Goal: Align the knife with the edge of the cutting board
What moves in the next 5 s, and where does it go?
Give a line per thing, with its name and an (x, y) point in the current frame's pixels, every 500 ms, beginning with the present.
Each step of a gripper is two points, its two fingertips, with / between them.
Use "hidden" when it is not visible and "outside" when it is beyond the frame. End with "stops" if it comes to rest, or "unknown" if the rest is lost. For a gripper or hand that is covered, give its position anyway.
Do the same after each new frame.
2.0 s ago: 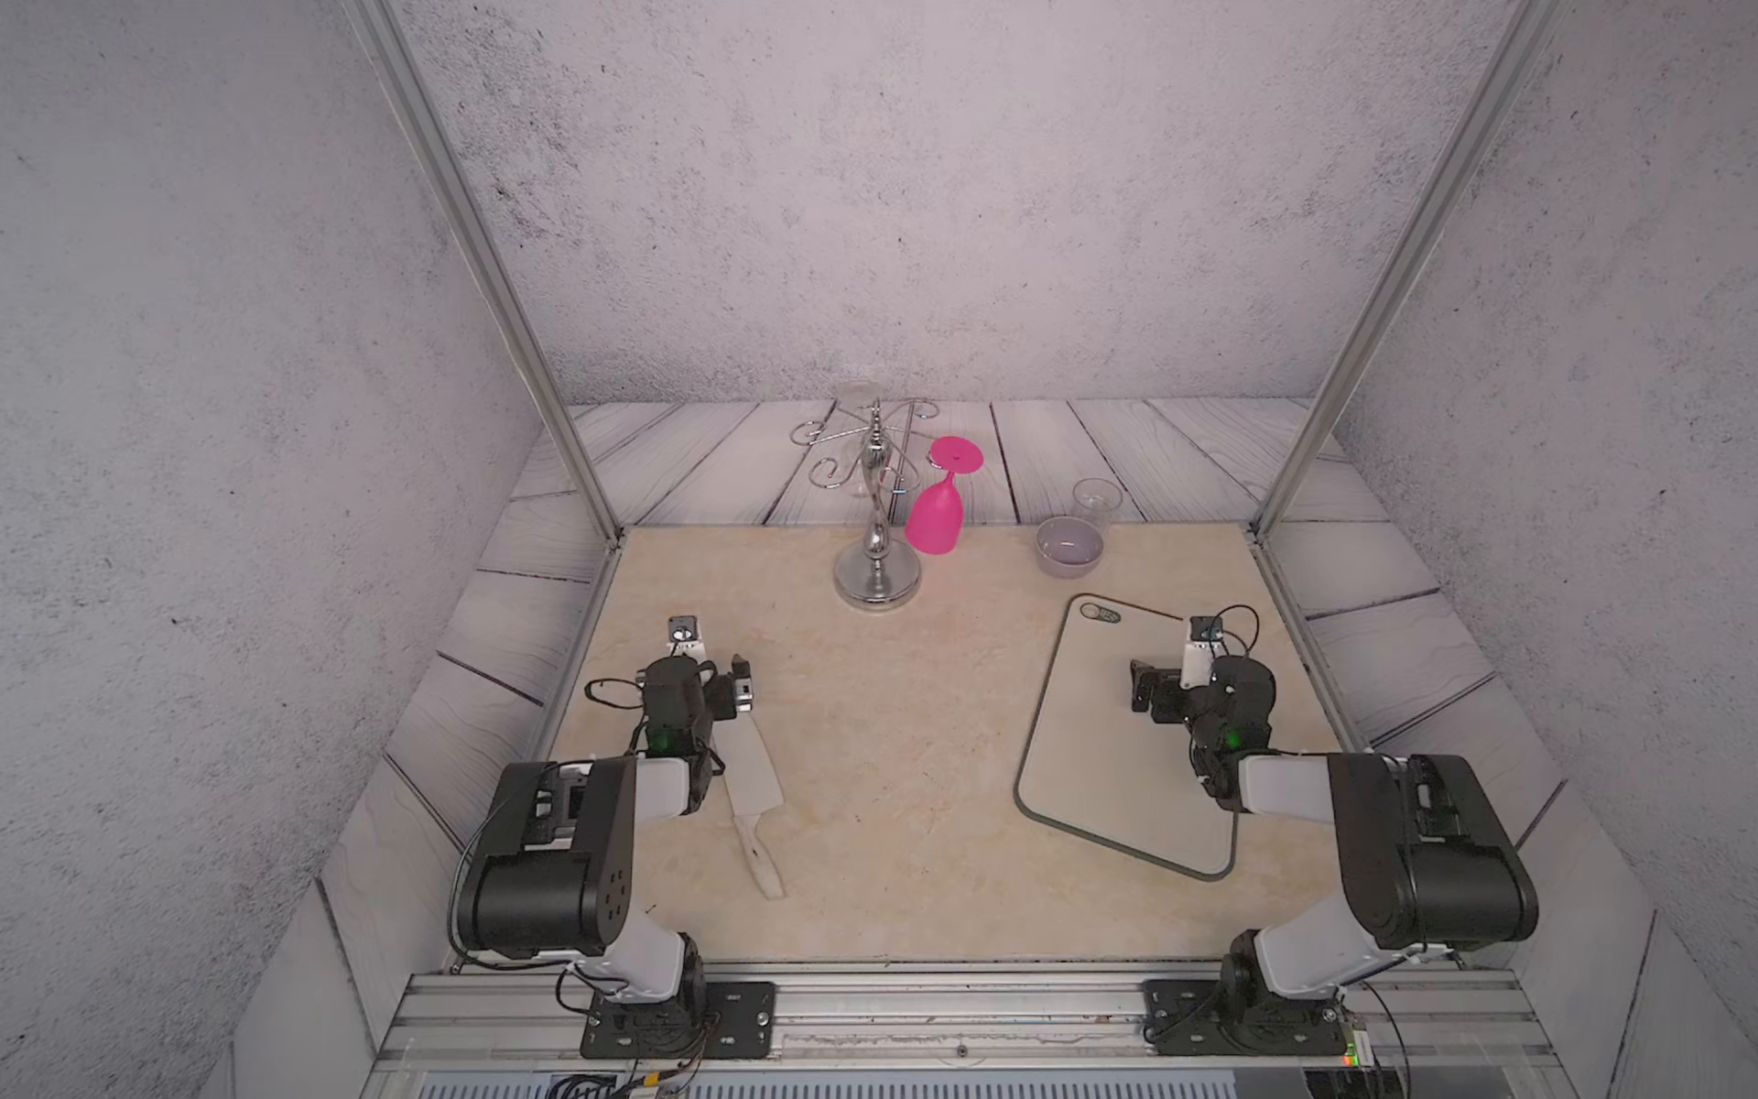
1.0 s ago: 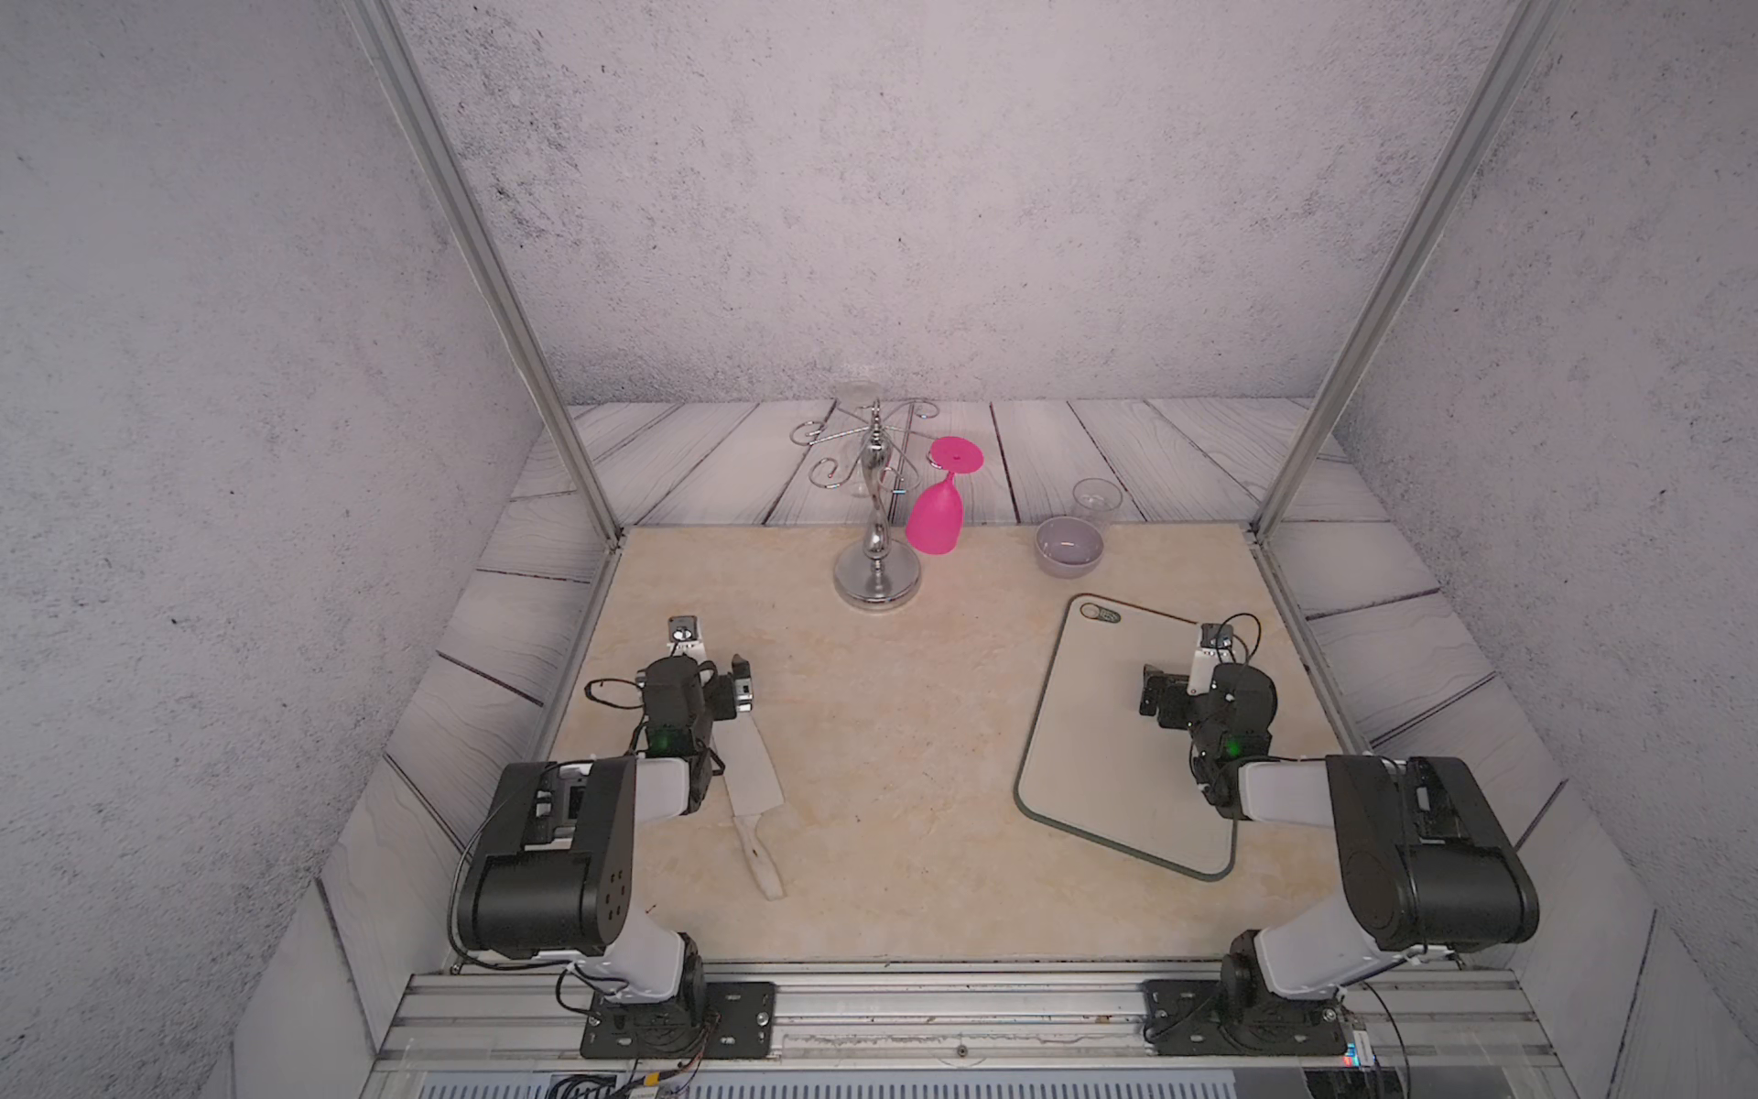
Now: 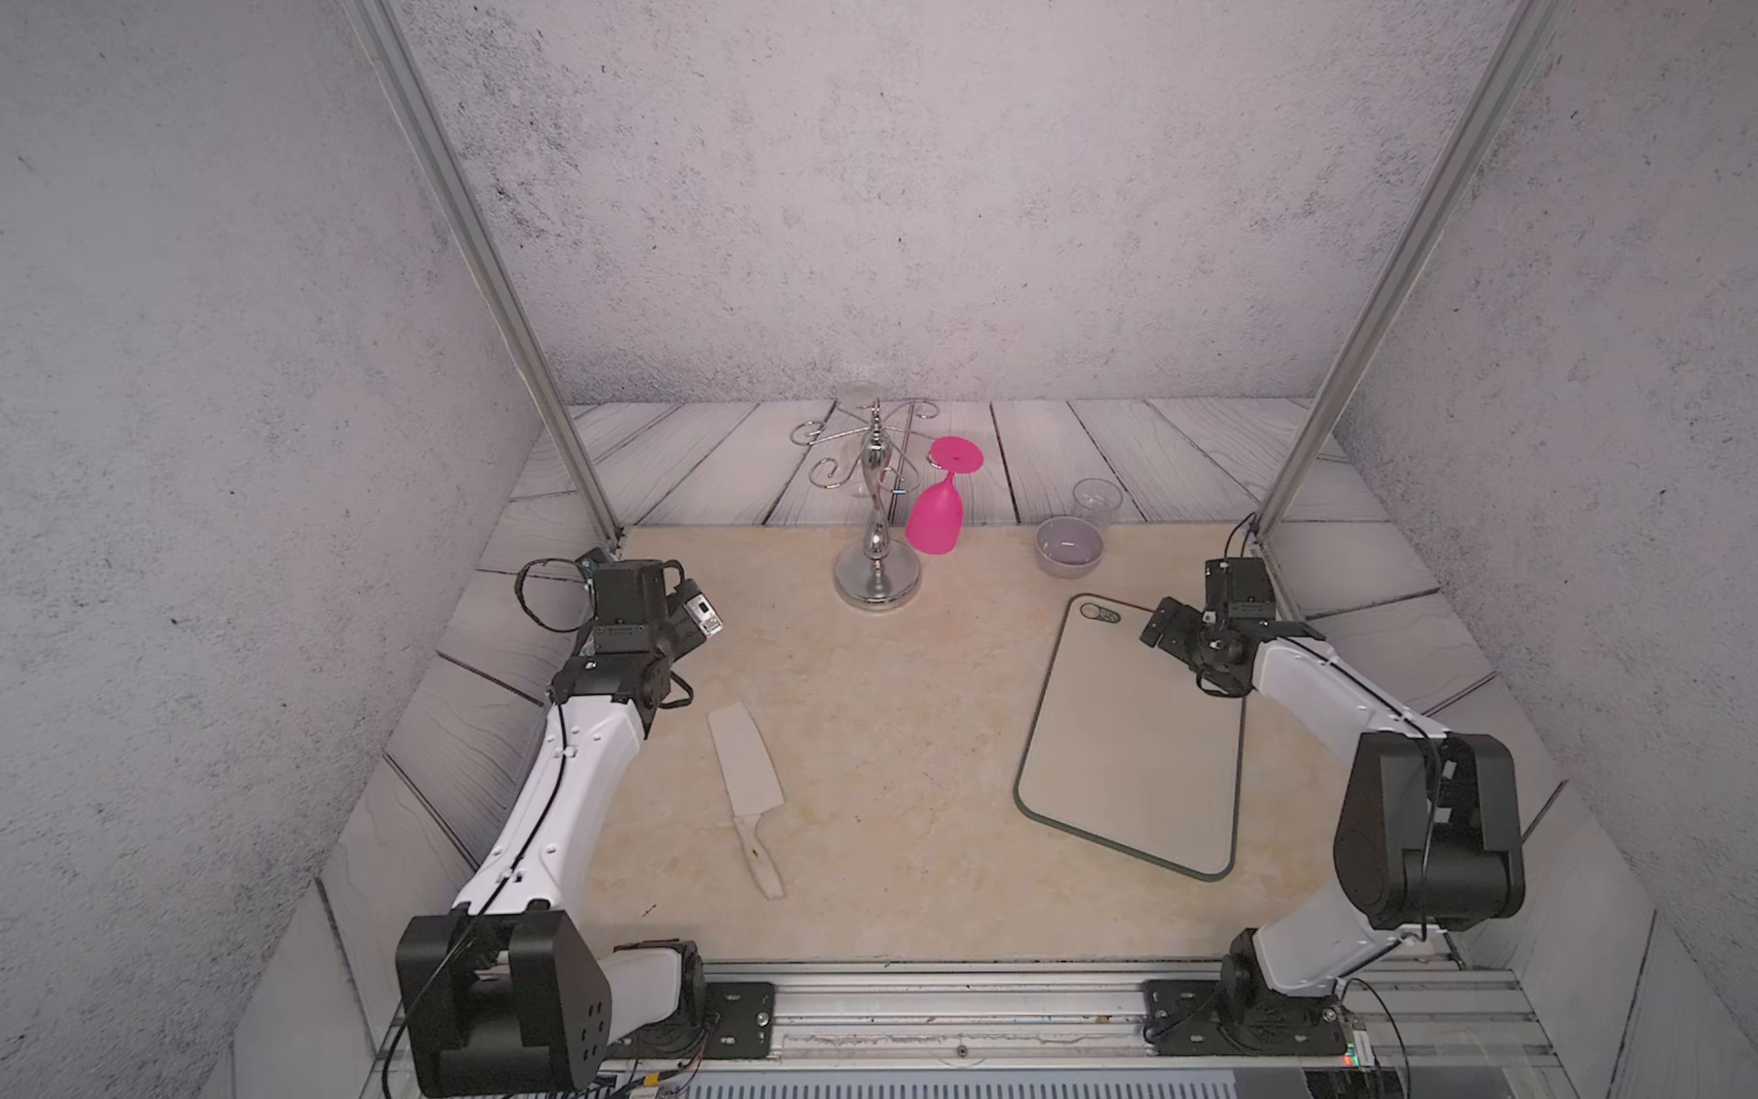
beige cutting board with green rim: (1137, 731) (1136, 730) (1132, 728) (1097, 730) (1024, 748) (1008, 753) (1008, 753) (1007, 752) (997, 747) (971, 742) (949, 730)
robot's left gripper: (630, 644)/(695, 602) (690, 674)/(758, 640) (702, 683)/(769, 651) (703, 689)/(770, 657) (699, 693)/(767, 661) (759, 697)/(825, 674) (890, 673)/(950, 668) (907, 656)/(965, 658) (885, 675)/(944, 674) (835, 734)/(898, 725) (820, 770)/(884, 752)
robot's right gripper: (1149, 627)/(1209, 662) (1054, 631)/(1112, 650) (995, 636)/(1052, 643) (953, 674)/(1011, 668) (853, 757)/(909, 732) (976, 766)/(1045, 758) (1074, 833)/(1148, 854) (1067, 842)/(1137, 869) (1078, 799)/(1139, 837) (1060, 718)/(1116, 752) (1028, 673)/(1082, 700)

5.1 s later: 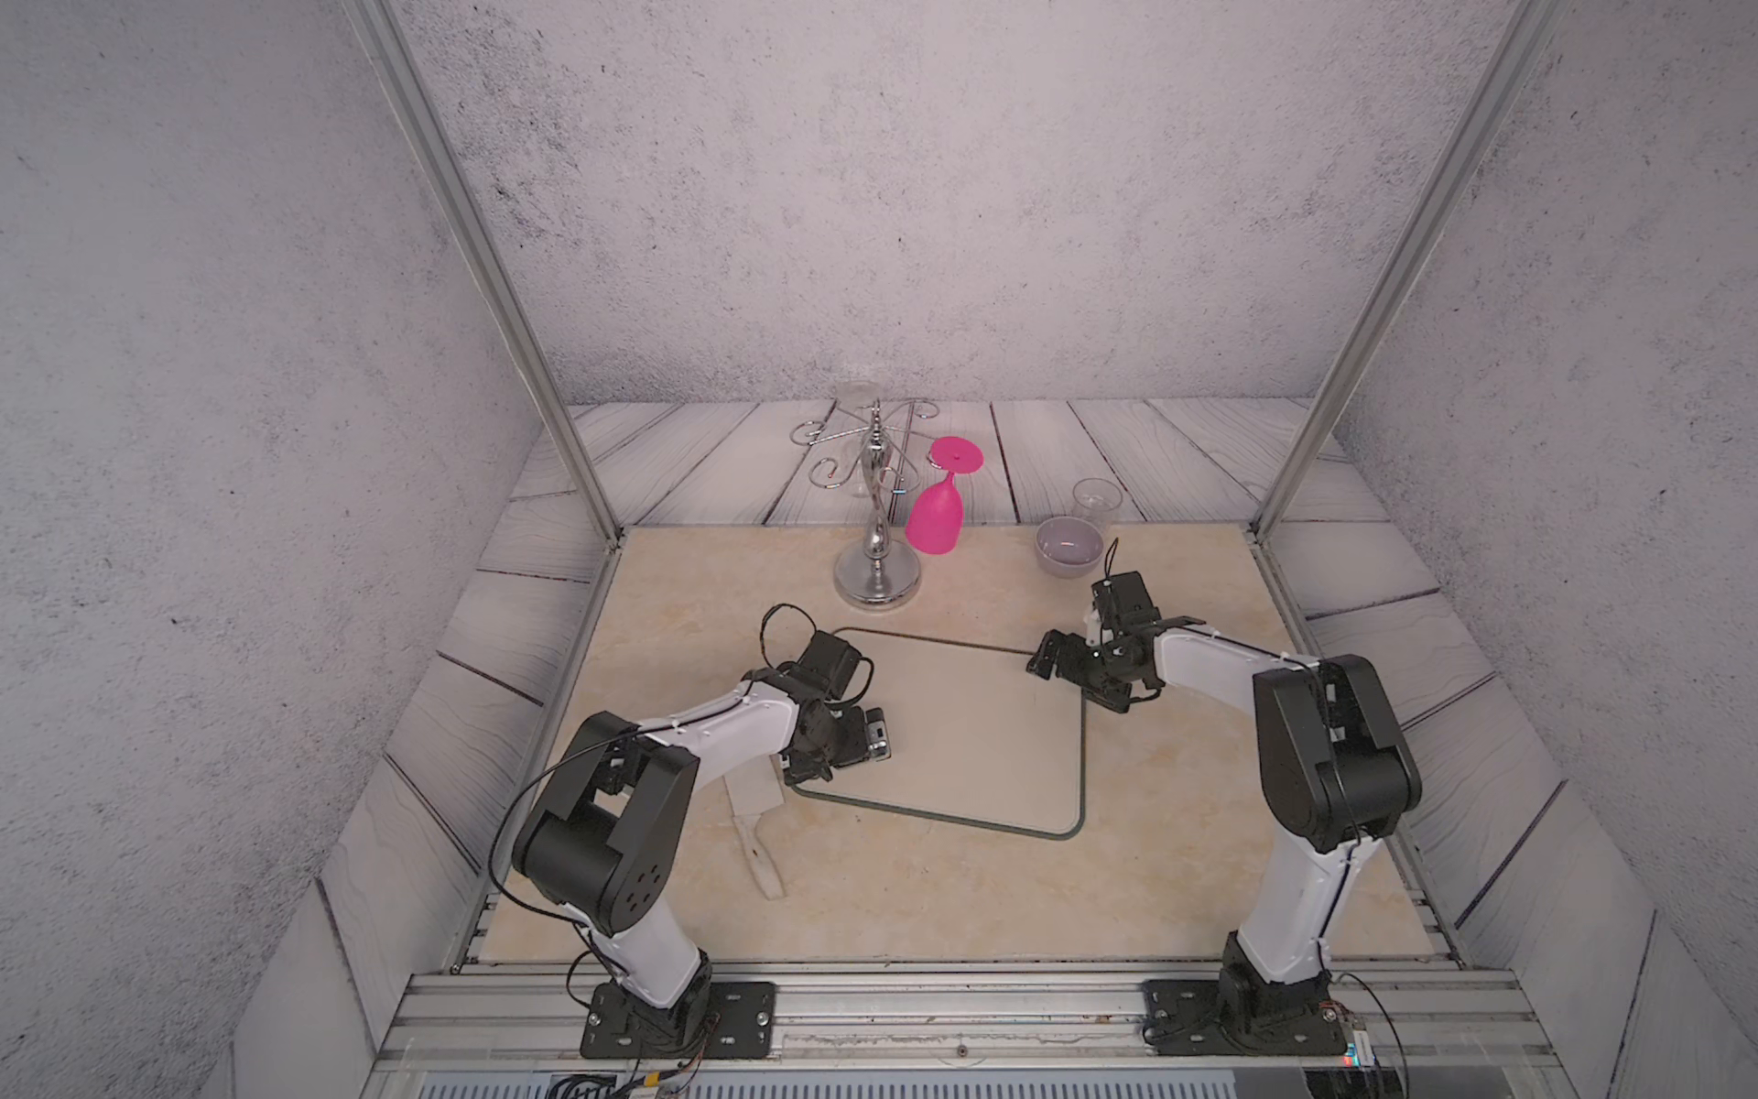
cream kitchen knife: (747, 789) (747, 789) (747, 789) (747, 789) (747, 789) (743, 789) (775, 765) (816, 736) (896, 734) (977, 732) (1043, 731)
robot's left gripper: (822, 770)/(886, 751) (831, 781)/(895, 761) (795, 744)/(865, 726) (711, 812)/(763, 788) (729, 841)/(762, 822) (742, 845)/(757, 835) (731, 834)/(747, 825) (801, 789)/(818, 785) (931, 770)/(948, 771) (999, 769)/(1016, 770) (1024, 773)/(1041, 775)
robot's right gripper: (1027, 668)/(1080, 694) (1022, 657)/(1075, 679) (1033, 656)/(1090, 677) (1044, 678)/(1102, 697) (1039, 684)/(1097, 700) (1033, 687)/(1091, 703) (1032, 698)/(1090, 713) (1068, 734)/(1129, 757) (1118, 764)/(1182, 795) (1129, 788)/(1198, 817) (1131, 788)/(1200, 817)

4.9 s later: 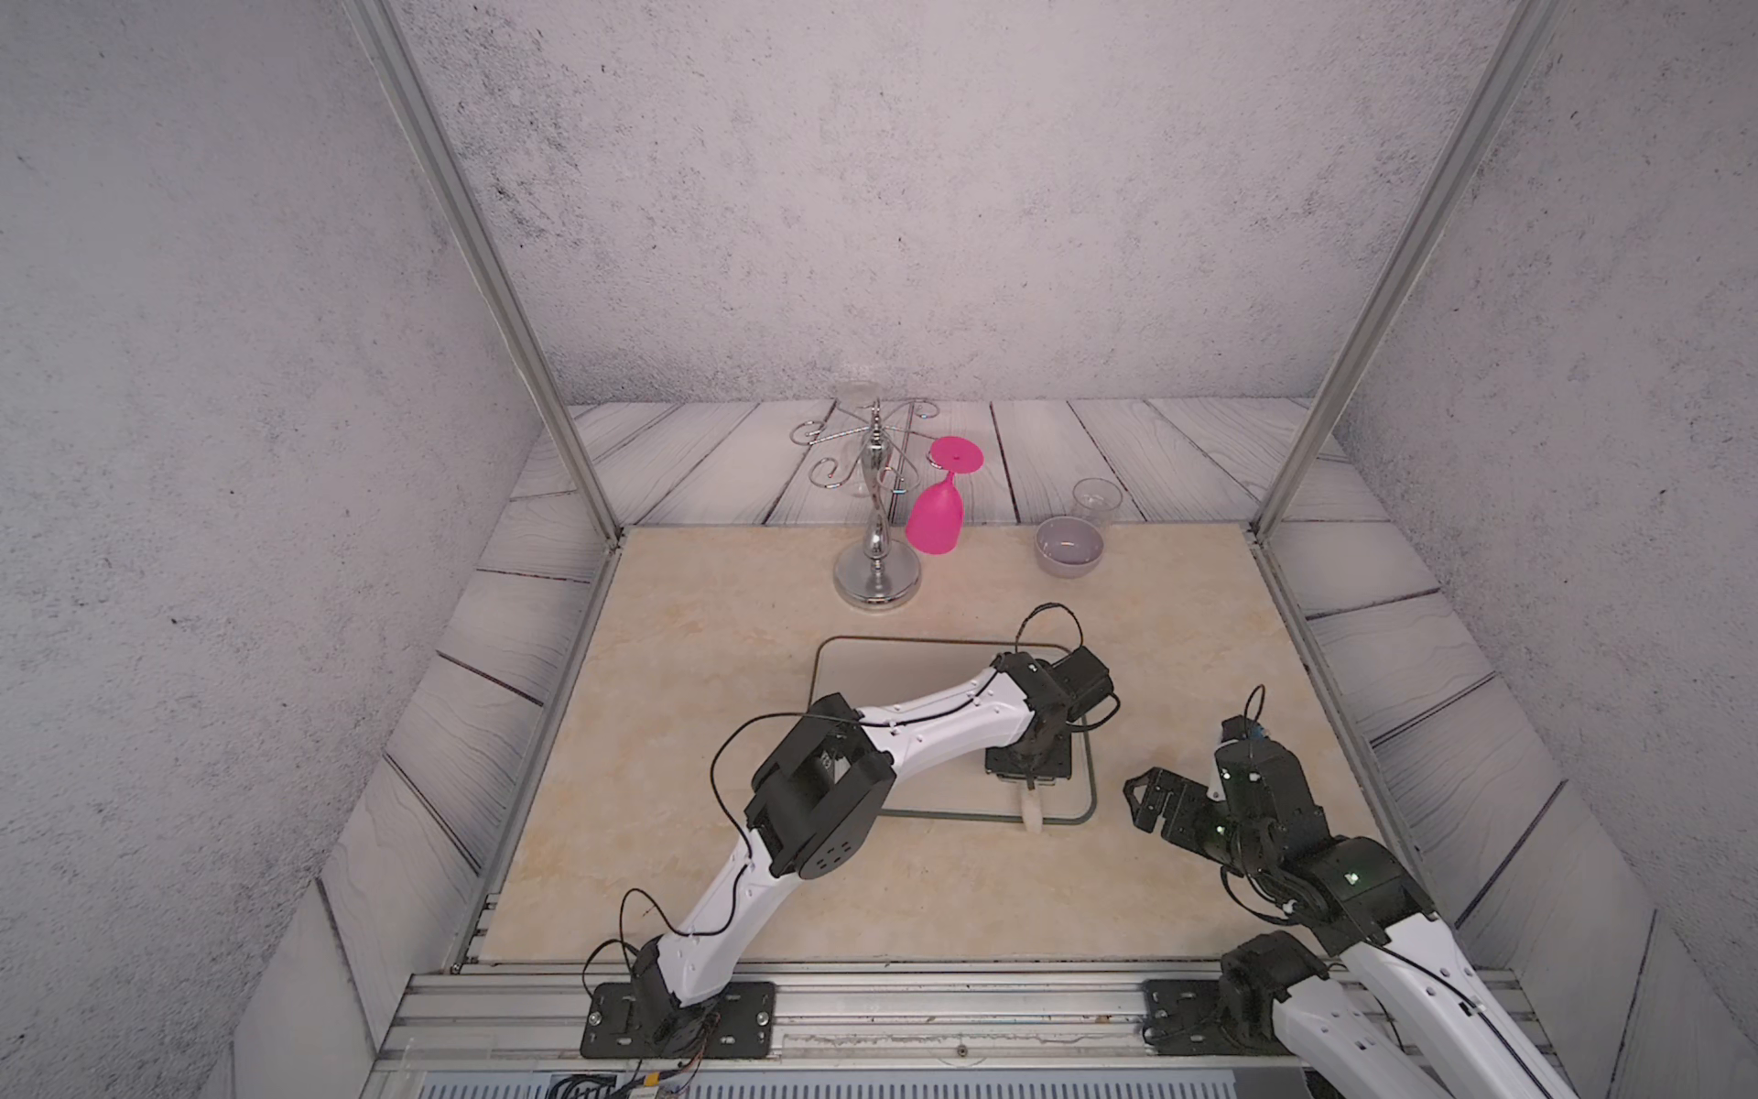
robot's left gripper: (1020, 773)/(1037, 775) (1029, 772)/(1046, 773) (1032, 774)/(1048, 775) (1028, 775)/(1056, 776) (1005, 740)/(1078, 743) (885, 684)/(956, 673) (722, 684)/(794, 659) (630, 711)/(701, 690) (658, 679)/(728, 669) stops
robot's right gripper: (1131, 787)/(1199, 817) (1131, 789)/(1200, 818) (1131, 789)/(1200, 818) (1131, 789)/(1200, 818) (1132, 786)/(1201, 815) (1120, 742)/(1189, 773) (1138, 671)/(1214, 697) (1187, 678)/(1263, 696) (1171, 672)/(1245, 686) (1149, 669)/(1220, 676) (1149, 670)/(1220, 676)

